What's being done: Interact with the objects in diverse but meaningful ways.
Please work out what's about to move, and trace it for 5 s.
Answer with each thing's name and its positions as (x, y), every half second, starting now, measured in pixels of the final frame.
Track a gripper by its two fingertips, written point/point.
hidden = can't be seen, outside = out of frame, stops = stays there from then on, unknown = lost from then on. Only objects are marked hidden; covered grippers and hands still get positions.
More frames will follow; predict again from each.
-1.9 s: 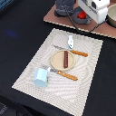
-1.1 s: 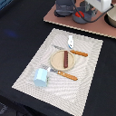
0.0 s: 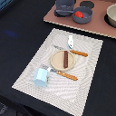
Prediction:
gripper: outside (95, 2)/outside (89, 11)/(91, 8) (85, 14)/(91, 13) (83, 21)/(88, 20) (80, 27)/(85, 26) (77, 29)/(82, 29) (74, 36)/(79, 35) (72, 42)/(76, 41) (72, 42)/(77, 41) (71, 41)/(75, 40)

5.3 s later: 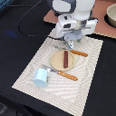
white and blue toy fish: (71, 42) (74, 41) (76, 39) (82, 25) (84, 14) (81, 4) hidden hidden hidden hidden hidden
gripper: (71, 41)/(75, 40) (72, 41)/(76, 40) (74, 39)/(79, 38) (80, 24)/(86, 23) (81, 12)/(87, 11) (78, 2)/(84, 0) outside outside outside outside outside

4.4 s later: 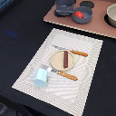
gripper: outside outside outside outside outside outside (76, 10)/(81, 8) (74, 25)/(79, 23) (70, 39)/(76, 38) (66, 48)/(72, 48) (64, 52)/(69, 52)

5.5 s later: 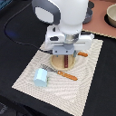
brown toy sausage: (66, 59) (66, 59) (65, 59) (65, 59) (72, 53) (80, 37) (83, 25) (86, 19) (90, 10) (90, 6) (89, 5)
gripper: (64, 54)/(69, 54) (64, 54)/(69, 54) (63, 55)/(68, 55) (63, 55)/(68, 55) (70, 49)/(76, 49) (76, 30)/(82, 29) (78, 21)/(83, 19) (81, 16)/(85, 13) (85, 7)/(87, 4) (86, 4)/(87, 1) (85, 2)/outside

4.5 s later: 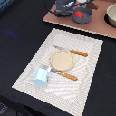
brown toy sausage: (90, 6) (89, 5) (88, 3) (87, 4) (87, 6) (86, 7) (84, 14) (83, 15) stops
gripper: (86, 4)/(87, 1) (85, 2)/outside (85, 1)/outside (84, 2)/outside (84, 3)/outside (83, 6)/(84, 4) (84, 7)/(85, 4) (87, 2)/outside outside outside (87, 9)/(90, 6)

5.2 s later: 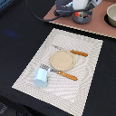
gripper: (85, 14)/(88, 11) (79, 26)/(82, 22) (71, 41)/(75, 38) (61, 57)/(67, 54) (53, 70)/(58, 66) (54, 71)/(57, 65) (52, 72)/(54, 67) (43, 79)/(46, 74) (41, 81)/(43, 74) (44, 79)/(45, 73) (46, 77)/(47, 71)

